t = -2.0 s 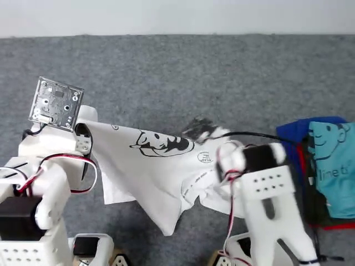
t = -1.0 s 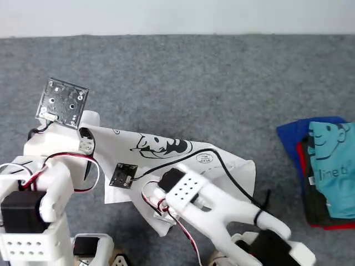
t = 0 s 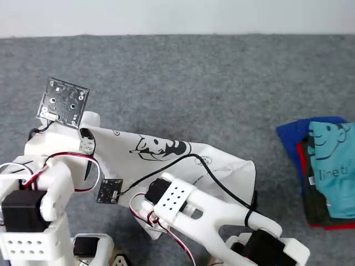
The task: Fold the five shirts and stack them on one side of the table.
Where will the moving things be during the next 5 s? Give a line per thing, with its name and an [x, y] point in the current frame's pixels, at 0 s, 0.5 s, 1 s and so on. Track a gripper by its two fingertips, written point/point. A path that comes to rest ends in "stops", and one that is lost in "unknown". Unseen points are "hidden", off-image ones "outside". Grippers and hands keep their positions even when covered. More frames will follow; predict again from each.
white printed T-shirt: [164, 173] [164, 173] [164, 173] [168, 166] [169, 159] [165, 159] [161, 162] [161, 161] [159, 153] [157, 145] [156, 139]
left gripper: [84, 127]/[88, 128] [84, 127]/[88, 128] [84, 127]/[88, 128] [84, 124]/[88, 125] [80, 118]/[83, 119] [60, 116]/[67, 120] [32, 117]/[43, 126] [38, 111]/[48, 120] [56, 103]/[64, 109] [74, 95]/[81, 98] [87, 88]/[96, 88]
right gripper: [150, 226]/[156, 211] [150, 222]/[153, 216] [150, 221]/[152, 217] [176, 154]/[180, 151] [196, 118]/[200, 114] [234, 122]/[240, 115] [288, 139]/[297, 126] [293, 135]/[302, 121] [262, 112]/[269, 102] [231, 89]/[237, 84] [206, 72]/[213, 69]

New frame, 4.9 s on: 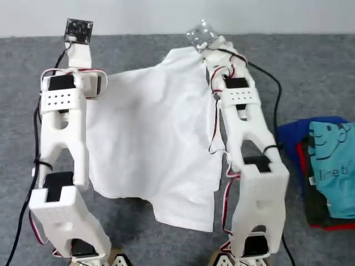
white printed T-shirt: [156, 139] [155, 142] [155, 142] [155, 142] [155, 142] [155, 142] [155, 141] [160, 139] [169, 146] stops
left gripper: [89, 89]/[94, 89] [82, 87]/[103, 88] [75, 100]/[99, 103] [67, 160]/[90, 168] [72, 185]/[94, 194] [72, 185]/[94, 194] [72, 185]/[94, 194] [73, 185]/[96, 194] [81, 182]/[103, 191] [97, 175]/[117, 185] [94, 174]/[107, 179]
right gripper: [206, 71]/[210, 69] [207, 76]/[222, 69] [202, 97]/[219, 87] [183, 179]/[196, 164] [195, 229]/[205, 213] [198, 230]/[204, 220] [200, 226]/[203, 222] [226, 200]/[229, 197] [256, 190]/[260, 187] stops

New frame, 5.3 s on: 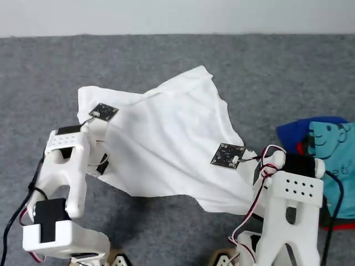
white printed T-shirt: [169, 146] [169, 146] [169, 146] [169, 145] [169, 142] [162, 140] [161, 141] [159, 145] [158, 134] [158, 128] [158, 128]
left gripper: [97, 173]/[102, 175] [89, 168]/[105, 174] [101, 174]/[110, 178] [104, 178]/[109, 180] [90, 180]/[94, 182] [64, 185]/[69, 186] [60, 169]/[64, 170] [62, 151]/[67, 152] [75, 118]/[80, 119] [84, 99]/[88, 100] [78, 98]/[89, 97]
right gripper: [257, 190]/[261, 186] [257, 190]/[261, 186] [257, 190]/[261, 186] [258, 188]/[261, 185] [259, 189]/[263, 186] [258, 190]/[262, 186] [257, 182]/[261, 178] [229, 141]/[232, 138] [214, 110]/[218, 107] [204, 92]/[209, 89] [207, 92]/[217, 87]

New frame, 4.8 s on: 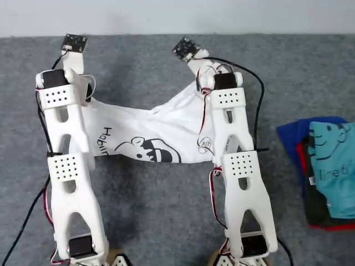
white printed T-shirt: [158, 128] [158, 128] [158, 128] [158, 128] [157, 127] [151, 126] [151, 131] [151, 132] [152, 132] [153, 134] [156, 148]
left gripper: [84, 100]/[89, 101] [71, 95]/[88, 94] [57, 127]/[77, 128] [66, 159]/[88, 156] [68, 155]/[88, 152] [67, 153]/[74, 153] [67, 168]/[73, 170] [73, 169]/[78, 170] [73, 167]/[78, 168] [72, 167]/[77, 168] [68, 163]/[73, 164]
right gripper: [202, 93]/[208, 89] [213, 92]/[228, 85] [226, 120]/[243, 115] [223, 154]/[240, 147] [221, 153]/[236, 146] [229, 147]/[239, 142] [235, 153]/[251, 146] [217, 157]/[233, 150] [210, 153]/[222, 148] [218, 152]/[222, 149] [231, 154]/[235, 152]

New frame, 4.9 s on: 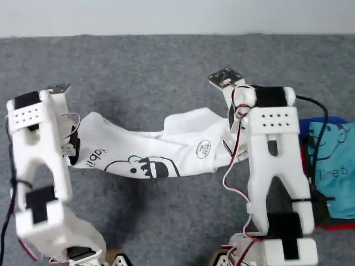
white printed T-shirt: [156, 147] [154, 155] [160, 116] [161, 92] [164, 112] [168, 150] [174, 165] [174, 167] stops
left gripper: [69, 163]/[74, 165] [62, 162]/[67, 163] [67, 101]/[72, 102] [76, 76]/[81, 77] [82, 109]/[87, 110] [78, 165]/[83, 167] [90, 185]/[96, 187] [81, 177]/[93, 178] [71, 168]/[91, 169] stops
right gripper: [231, 155]/[235, 152] [233, 154]/[237, 151] [246, 105]/[251, 102] [241, 79]/[246, 75] [239, 102]/[244, 99] [246, 165]/[250, 162] [239, 202]/[245, 198] [239, 174]/[250, 169] [239, 147]/[254, 140] [233, 136]/[250, 129] [225, 137]/[241, 130]

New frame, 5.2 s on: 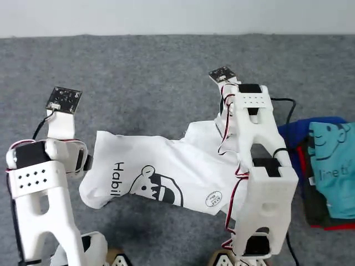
white printed T-shirt: [174, 169] [174, 169] [174, 169] [176, 166] [179, 163] [181, 161] [181, 140] [180, 119] [180, 98] [169, 138] [153, 145]
left gripper: [70, 166]/[92, 167] [70, 166]/[92, 167] [72, 168]/[93, 170] [82, 158]/[102, 160] [92, 147]/[112, 150] [102, 136]/[122, 141] [94, 122]/[109, 126] [87, 108]/[97, 110] [79, 94]/[84, 95] [71, 98]/[76, 100] [72, 100]/[77, 101]
right gripper: [221, 137]/[237, 130] [225, 137]/[236, 132] [229, 134]/[233, 131] [229, 129]/[233, 126] [229, 124]/[233, 121] [229, 119]/[233, 116] [237, 106]/[242, 103] [246, 93]/[251, 90] [255, 80]/[261, 76] [249, 105]/[259, 100] [240, 126]/[256, 119]

